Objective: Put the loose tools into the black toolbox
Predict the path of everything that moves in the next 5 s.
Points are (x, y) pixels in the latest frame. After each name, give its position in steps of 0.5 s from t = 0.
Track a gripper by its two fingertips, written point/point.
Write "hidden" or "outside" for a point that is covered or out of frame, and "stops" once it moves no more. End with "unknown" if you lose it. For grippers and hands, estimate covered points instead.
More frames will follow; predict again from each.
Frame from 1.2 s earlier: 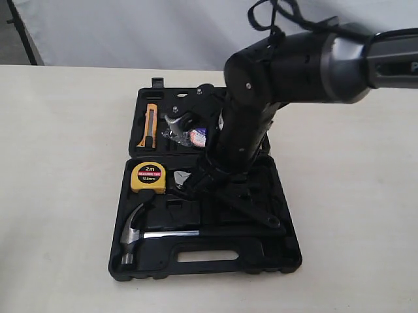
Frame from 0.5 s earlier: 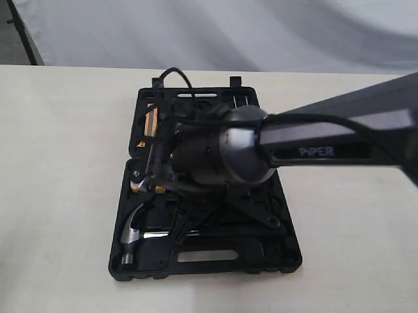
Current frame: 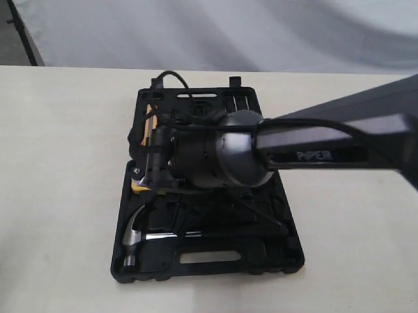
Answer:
adjustable wrench with black handle: (226, 204) (217, 207) (214, 204) (212, 205) stops
robot's right gripper: (216, 187)/(218, 183) (200, 212)/(201, 208) (205, 211)/(205, 207) (205, 213)/(205, 210) (202, 226)/(204, 196) (187, 199)/(198, 165) (175, 185)/(175, 184) (164, 178)/(164, 178) (170, 173)/(170, 173) (212, 194)/(212, 194) (214, 167)/(214, 167)

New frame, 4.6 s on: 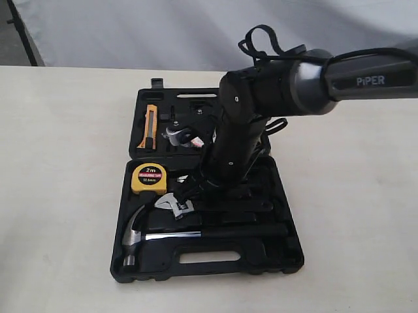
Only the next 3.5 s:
robot's right gripper: (214, 204)/(214, 204) (244, 156)/(244, 156) outside outside outside outside outside outside

